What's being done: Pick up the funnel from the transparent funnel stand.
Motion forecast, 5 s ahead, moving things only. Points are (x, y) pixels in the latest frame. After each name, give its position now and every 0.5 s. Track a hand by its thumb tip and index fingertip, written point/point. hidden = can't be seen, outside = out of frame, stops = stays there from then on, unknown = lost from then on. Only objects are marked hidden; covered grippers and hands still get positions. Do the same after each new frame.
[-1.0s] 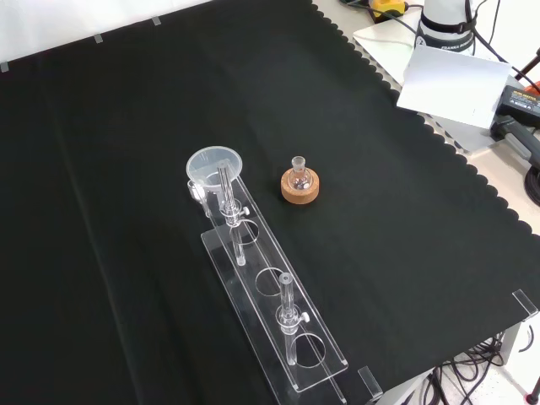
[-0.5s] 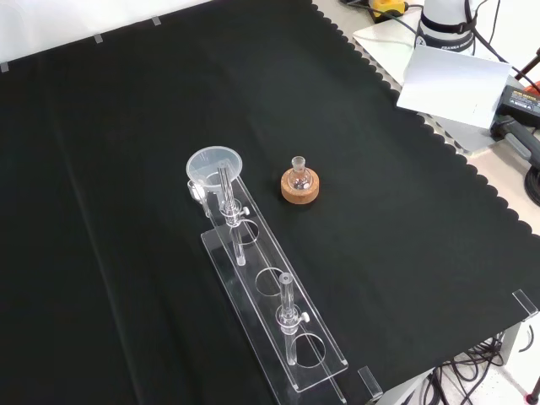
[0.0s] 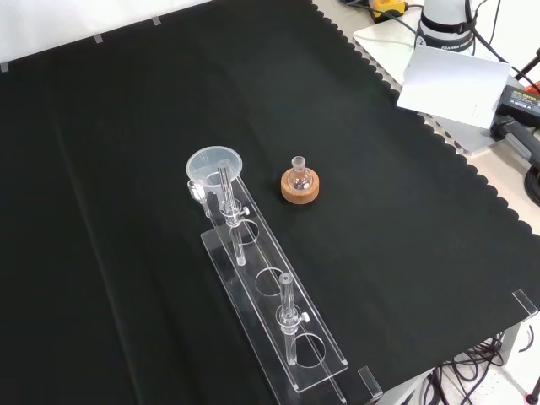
five-fingered robot hand: outside outside outside (229, 41)/(152, 22) (239, 86)/(158, 78) (250, 131)/(165, 134) (255, 157)/(169, 166) (256, 169)/(171, 181) (255, 174)/(174, 187) (253, 175)/(177, 186) (251, 175)/(180, 186)

